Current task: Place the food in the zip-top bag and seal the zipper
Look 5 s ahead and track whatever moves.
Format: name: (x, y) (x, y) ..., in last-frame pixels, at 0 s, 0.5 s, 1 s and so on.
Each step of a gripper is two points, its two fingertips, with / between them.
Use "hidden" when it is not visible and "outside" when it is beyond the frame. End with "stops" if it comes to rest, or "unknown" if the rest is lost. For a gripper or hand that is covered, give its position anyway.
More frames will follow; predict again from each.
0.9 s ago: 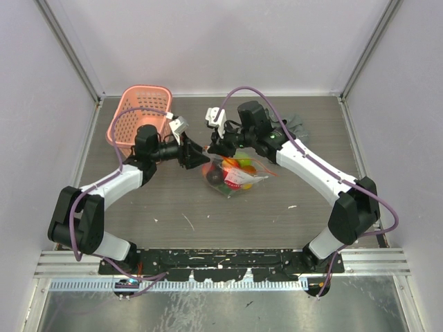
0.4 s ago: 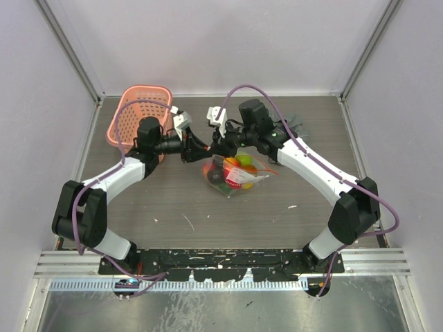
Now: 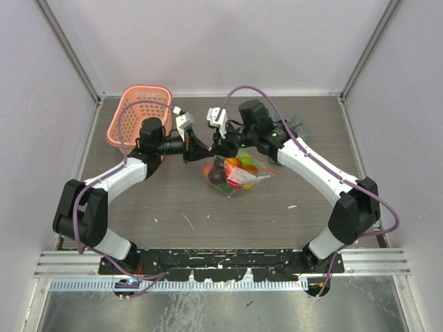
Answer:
clear zip-top bag of toy food: (235, 173) (235, 172) (231, 171) (231, 171) (231, 171) (231, 171) (231, 170) (229, 167) (231, 164) (233, 152) (231, 153)
robot's left gripper: (214, 153)/(214, 153) (212, 151)/(212, 152) (203, 150)/(203, 150) (195, 141)/(202, 155) (205, 143)/(210, 162) (213, 153)/(214, 157) (210, 152)/(210, 152) (202, 147)/(202, 147) (201, 145)/(201, 145) (203, 127)/(203, 128) (200, 156)/(200, 157)
robot's right gripper: (210, 153)/(210, 150) (223, 154)/(224, 152) (234, 159)/(235, 156) (235, 159)/(236, 157) (234, 160)/(235, 157) (234, 160)/(235, 157) (238, 159)/(240, 156) (257, 157)/(259, 154) (268, 151)/(271, 149) (266, 130)/(269, 129) (261, 152)/(264, 150)

